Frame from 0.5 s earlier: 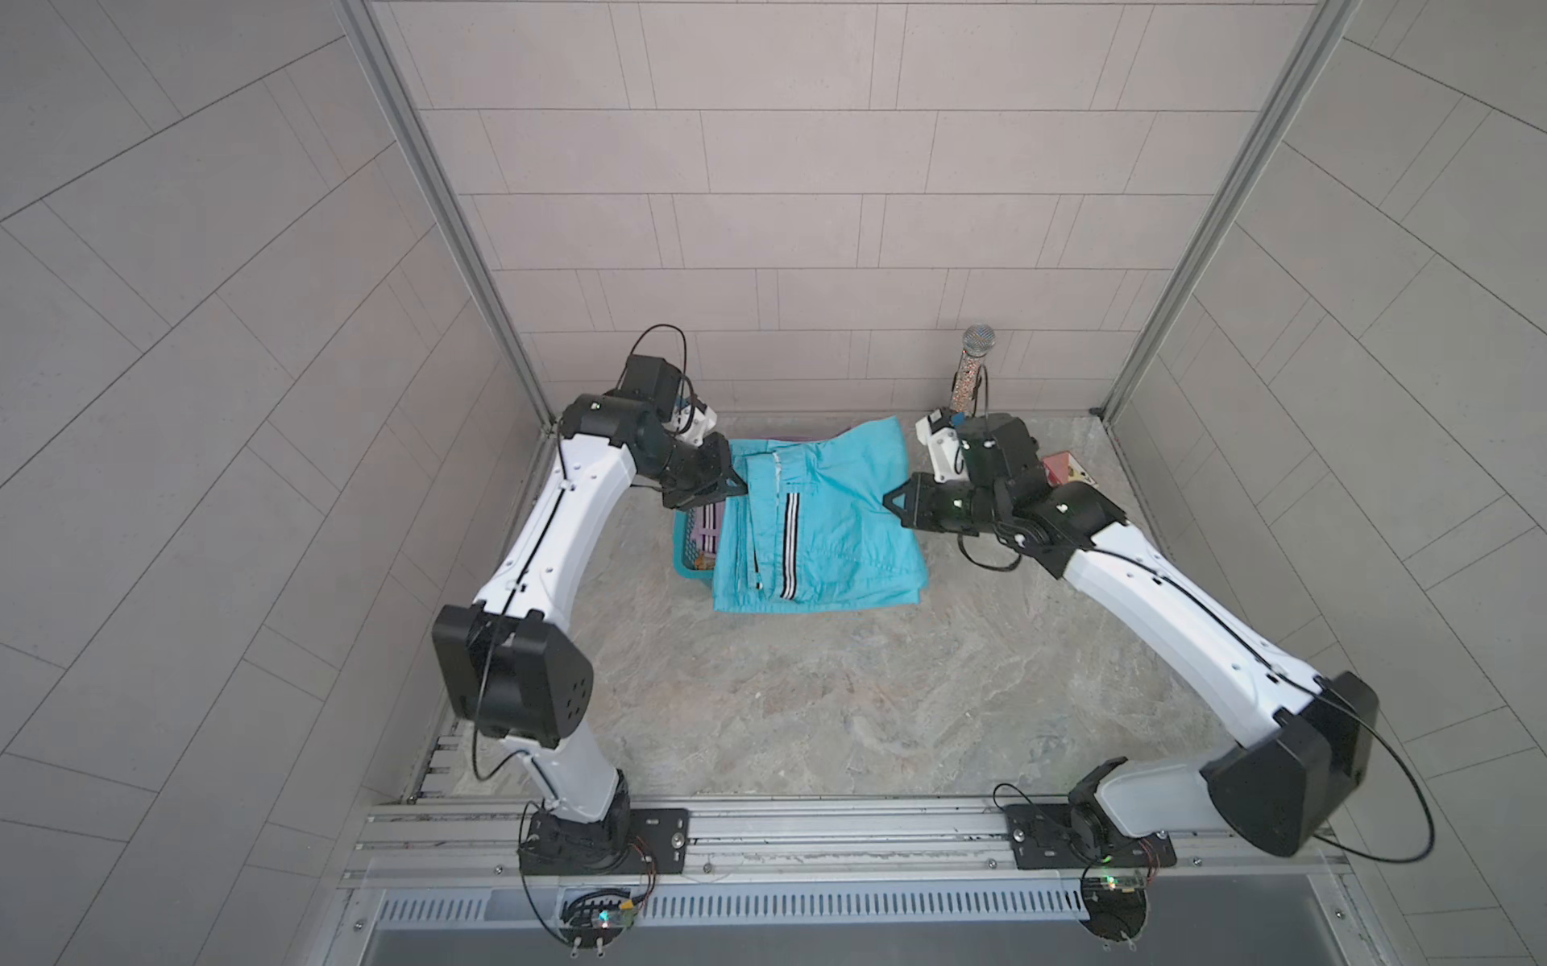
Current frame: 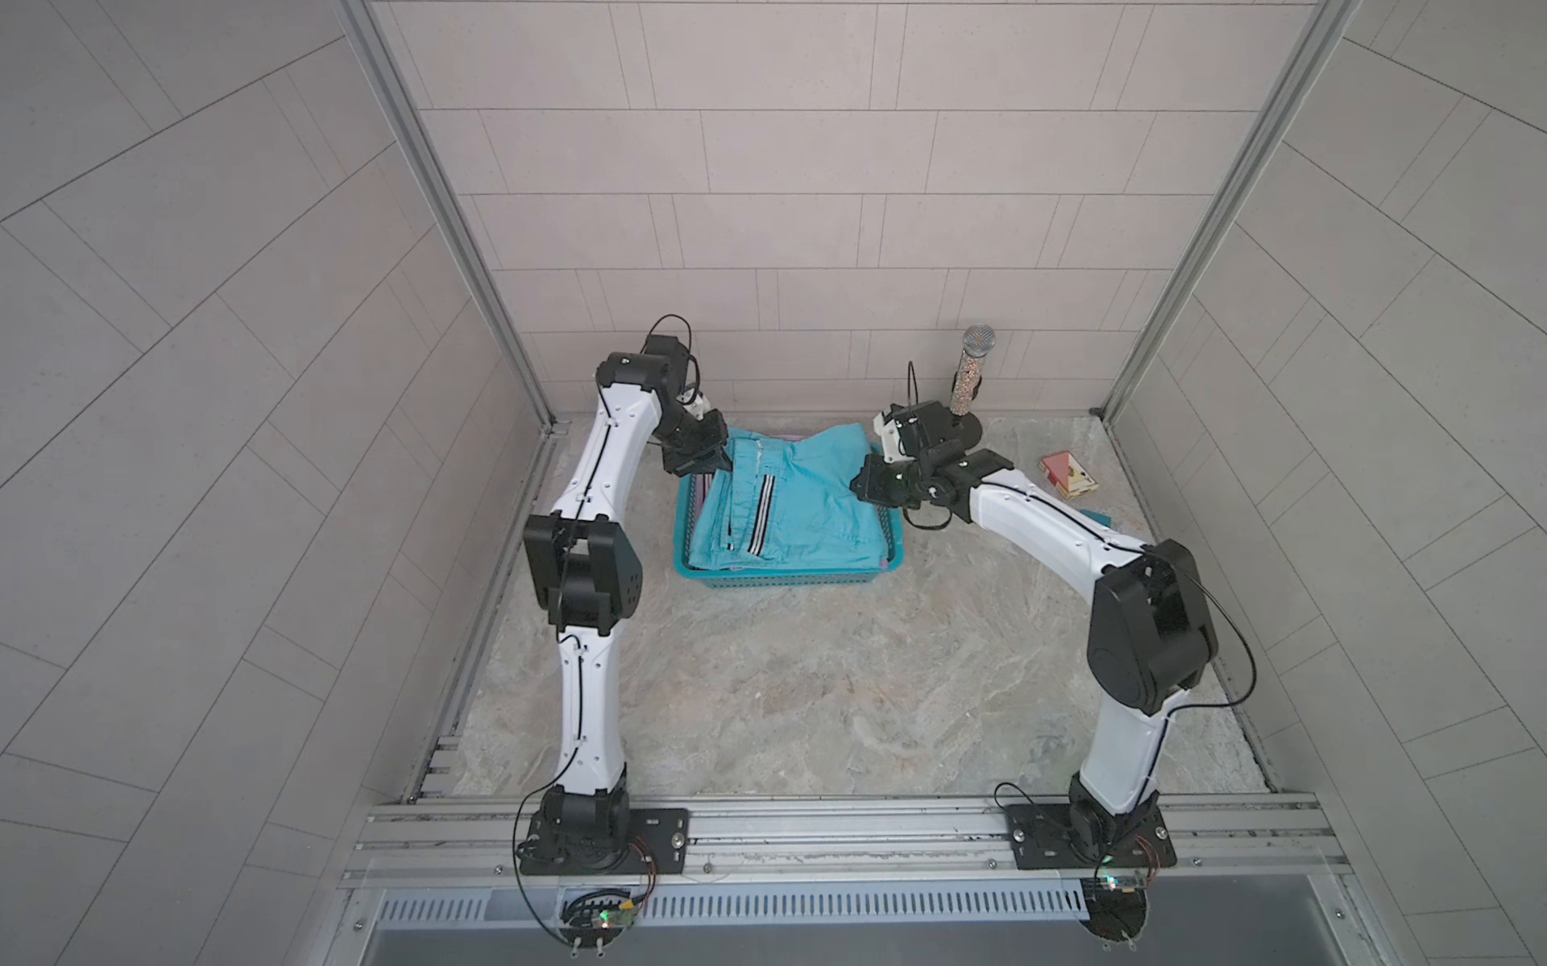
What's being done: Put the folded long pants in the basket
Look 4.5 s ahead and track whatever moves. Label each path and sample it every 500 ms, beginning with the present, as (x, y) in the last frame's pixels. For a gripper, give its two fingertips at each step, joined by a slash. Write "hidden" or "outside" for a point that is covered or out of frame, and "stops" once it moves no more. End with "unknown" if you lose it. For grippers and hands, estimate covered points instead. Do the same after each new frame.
left gripper: (730, 461)/(728, 469) (733, 489)/(731, 497) (736, 518)/(734, 525) (740, 546)/(737, 553) (741, 485)/(737, 494) (692, 491)/(713, 489) (608, 540)/(672, 518) (552, 573)/(645, 540) (555, 589)/(644, 559) (563, 570)/(650, 543)
right gripper: (851, 483)/(853, 490) (852, 503)/(854, 510) (853, 523)/(855, 530) (853, 543)/(856, 551) (840, 493)/(844, 501) (878, 496)/(908, 504) (952, 535)/(1023, 544) (1005, 560)/(1096, 569) (1011, 541)/(1101, 558) (1006, 543)/(1095, 558)

